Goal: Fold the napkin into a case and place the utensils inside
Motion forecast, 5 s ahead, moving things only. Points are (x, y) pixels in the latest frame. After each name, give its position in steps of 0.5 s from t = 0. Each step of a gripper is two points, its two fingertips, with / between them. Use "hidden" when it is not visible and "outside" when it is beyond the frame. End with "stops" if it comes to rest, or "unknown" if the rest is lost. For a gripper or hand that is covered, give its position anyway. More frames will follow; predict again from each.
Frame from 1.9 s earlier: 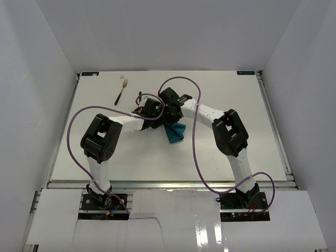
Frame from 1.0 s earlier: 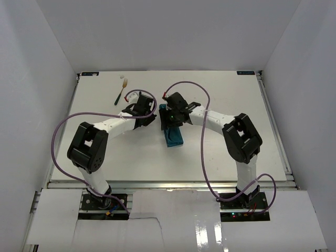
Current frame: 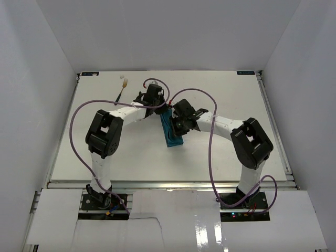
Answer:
left gripper: (162, 114)/(167, 110) (162, 116)/(168, 112) (168, 112)/(173, 109) (163, 111)/(169, 107) (145, 141)/(149, 137) (144, 144)/(148, 140) (145, 144)/(149, 140) stops
right gripper: (173, 136)/(177, 137) (171, 141)/(176, 142) (168, 143)/(172, 143) (169, 133)/(174, 135) (165, 136)/(170, 137) (162, 141)/(168, 141) (161, 143)/(166, 144) (159, 143)/(165, 143) stops

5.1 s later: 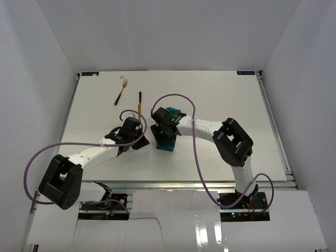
left gripper: (146, 146)/(150, 143) (148, 146)/(152, 143) (152, 146)/(155, 143) (153, 147)/(157, 144) (154, 150)/(158, 146) (154, 149)/(158, 146) (154, 149)/(157, 146) (154, 144)/(158, 141) (154, 140)/(159, 135) stops
right gripper: (158, 144)/(164, 144) (159, 142)/(165, 143) (160, 140)/(165, 141) (160, 140)/(165, 141) (160, 143)/(165, 143) (160, 141)/(165, 141) (163, 136)/(168, 136) stops

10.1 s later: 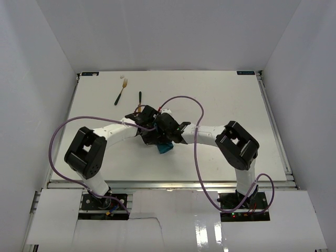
left gripper: (155, 145)/(160, 141) (154, 148)/(160, 144) (153, 147)/(159, 144) (153, 147)/(158, 144) (152, 148)/(156, 145) (150, 149)/(155, 146) (150, 150)/(154, 147) (149, 149)/(154, 146) (147, 148)/(153, 143) (145, 144)/(152, 139) (146, 133)/(154, 127)
right gripper: (159, 143)/(164, 144) (161, 147)/(166, 147) (160, 144)/(165, 144) (159, 143)/(164, 143) (158, 142)/(163, 143) (157, 144)/(162, 145) (159, 143)/(164, 144) (161, 141)/(166, 142) (159, 138)/(164, 139) (159, 132)/(164, 134) (166, 122)/(171, 124)

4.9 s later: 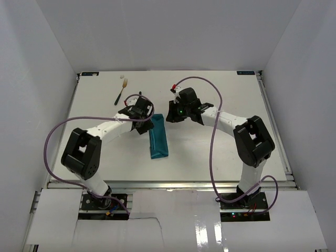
teal cloth napkin: (158, 137) (158, 136) (157, 136) (157, 137) (157, 137) (157, 139) (159, 139) (152, 143) (154, 146) (156, 148) (156, 149)
left gripper: (146, 133)/(154, 127) (146, 133)/(153, 129) (135, 129)/(143, 122) (113, 135)/(123, 122) (110, 137)/(120, 124) (111, 137)/(121, 124) (112, 137)/(122, 123) (129, 139)/(136, 131) (134, 141)/(140, 134) (136, 146)/(142, 139) (136, 150)/(142, 142)
right gripper: (166, 120)/(172, 122) (163, 128)/(167, 129) (158, 129)/(163, 130) (147, 136)/(152, 136) (145, 144)/(150, 142) (145, 149)/(150, 146) (149, 150)/(154, 146) (152, 147)/(157, 145) (156, 149)/(161, 146) (156, 150)/(161, 148) (155, 151)/(160, 149)

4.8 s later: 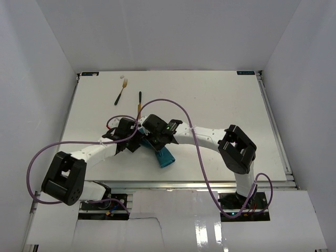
teal cloth napkin: (157, 149) (155, 149) (149, 153) (147, 155) (153, 151) (158, 142) (164, 138) (165, 137) (168, 136) (172, 132) (174, 130)
left gripper: (137, 150)/(143, 142) (135, 150)/(140, 143) (131, 147)/(136, 142) (129, 146)/(134, 142) (138, 137)/(144, 135) (148, 127)/(156, 124) (155, 118)/(164, 116) (154, 120)/(164, 118) (153, 121)/(161, 117) (159, 119)/(167, 117) (157, 117)/(166, 113)
right gripper: (156, 151)/(161, 149) (154, 151)/(159, 150) (147, 153)/(152, 152) (146, 153)/(150, 152) (154, 148)/(157, 147) (166, 142)/(170, 142) (172, 135)/(177, 135) (169, 146)/(174, 145) (174, 152)/(178, 151) (178, 150)/(182, 149) (184, 141)/(188, 141)

